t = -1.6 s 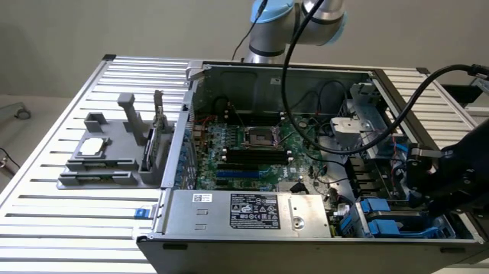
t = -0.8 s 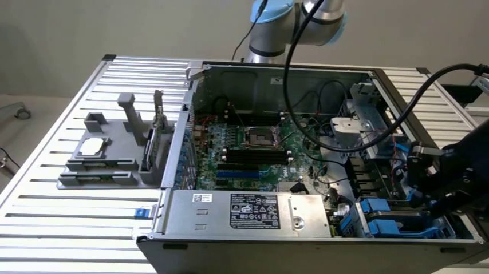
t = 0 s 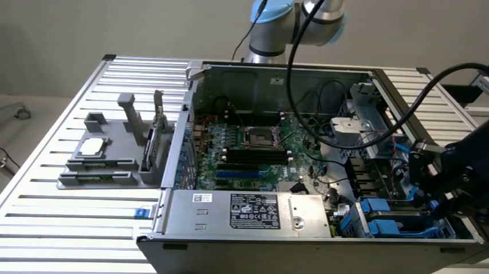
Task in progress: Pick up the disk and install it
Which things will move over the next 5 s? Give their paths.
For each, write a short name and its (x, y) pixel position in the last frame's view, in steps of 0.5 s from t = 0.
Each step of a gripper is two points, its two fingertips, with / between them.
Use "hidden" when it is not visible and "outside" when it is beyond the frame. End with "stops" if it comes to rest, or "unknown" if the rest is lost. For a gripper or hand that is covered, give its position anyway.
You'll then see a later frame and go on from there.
gripper: (436, 205)/(418, 195) (437, 206)/(419, 195) (435, 204)/(418, 193) (432, 199)/(415, 188) (433, 196)/(416, 185) (436, 195)/(419, 185) stops

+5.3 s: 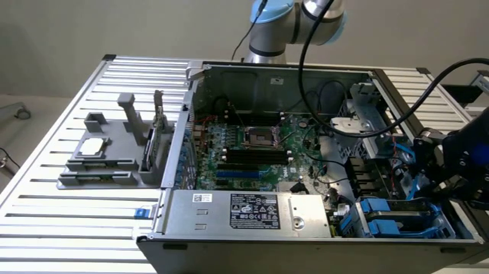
gripper: (437, 193)/(422, 183) (434, 191)/(425, 185) (434, 191)/(424, 185) (433, 192)/(424, 185) (432, 192)/(423, 185) (434, 194)/(425, 187) (433, 195)/(424, 188) (432, 195)/(423, 188) (430, 192)/(425, 188) (431, 189)/(427, 186) (426, 189)/(422, 186)

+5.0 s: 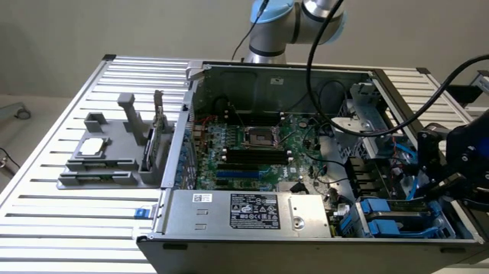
gripper: (426, 189)/(422, 186) (422, 187)/(418, 183) (421, 184)/(417, 181) (421, 184)/(417, 180) (421, 184)/(417, 180) (421, 184)/(417, 180) (420, 184)/(417, 180) (422, 188)/(419, 184) (427, 197)/(423, 193) (432, 205)/(428, 201) (436, 211)/(431, 207)

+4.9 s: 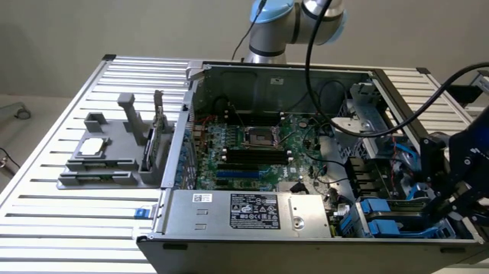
gripper: (435, 210)/(431, 206) (436, 214)/(431, 209) (436, 217)/(431, 213) (437, 220)/(433, 216) (434, 220)/(429, 216) (426, 220)/(422, 215) (417, 218)/(413, 214) (407, 210)/(403, 205) (403, 206)/(399, 201) (400, 204)/(397, 200) (397, 200)/(394, 196)

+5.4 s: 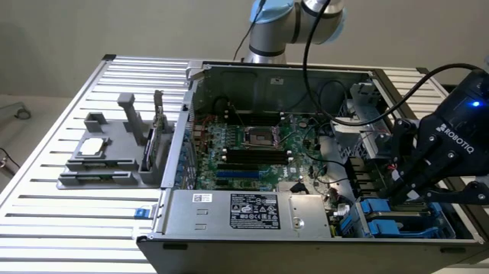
gripper: (395, 194)/(391, 190) (394, 188)/(391, 184) (397, 185)/(394, 181) (397, 183)/(394, 179) (397, 181)/(394, 178) (400, 179)/(397, 176) (401, 178)/(398, 175) (401, 177)/(399, 174) (402, 177)/(400, 174) stops

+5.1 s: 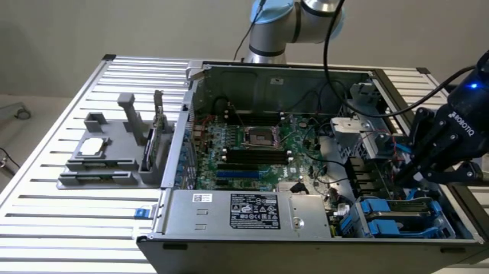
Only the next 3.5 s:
gripper: (405, 178)/(403, 175) (405, 180)/(404, 176) (406, 180)/(404, 177) (406, 180)/(404, 177) (406, 181)/(405, 177) (407, 182)/(405, 178) (409, 183)/(407, 180) (412, 186)/(410, 182)

